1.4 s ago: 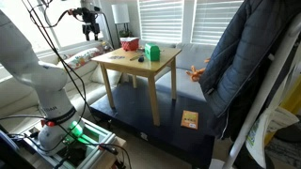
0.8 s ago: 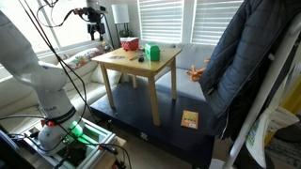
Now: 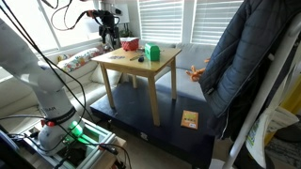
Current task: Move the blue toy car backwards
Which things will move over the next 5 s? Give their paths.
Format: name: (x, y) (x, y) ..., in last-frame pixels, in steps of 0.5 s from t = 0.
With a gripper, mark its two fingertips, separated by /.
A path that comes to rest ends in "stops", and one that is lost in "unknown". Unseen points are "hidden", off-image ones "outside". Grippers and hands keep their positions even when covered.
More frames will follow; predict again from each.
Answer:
blue toy car: (141, 60) (141, 60) (141, 60) (141, 60) (141, 60) (141, 60) (141, 60) (140, 59) (138, 56) (135, 49) (136, 48)
gripper: (115, 45)/(106, 44) (128, 48)/(117, 48) (132, 51)/(122, 51) (134, 51)/(123, 51) (140, 55)/(129, 55) (144, 57)/(134, 57) (145, 59)/(136, 59) (143, 60)/(139, 60) (140, 57)/(137, 57) (137, 50)/(134, 49) (138, 50)/(136, 49)

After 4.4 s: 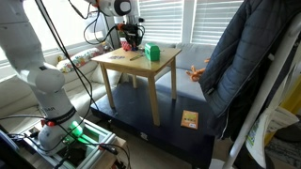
blue toy car: (135, 49) (135, 48) (138, 50) (140, 52) (141, 53) stops
gripper: (137, 51)/(134, 50) (138, 50)/(135, 49) (141, 52)/(139, 51) (143, 53)/(140, 53) (143, 54)/(140, 54) (143, 54)/(140, 54) (145, 53)/(138, 52) (142, 52)/(135, 51) (136, 49)/(128, 48) (128, 39)/(120, 38) (125, 35)/(116, 35)

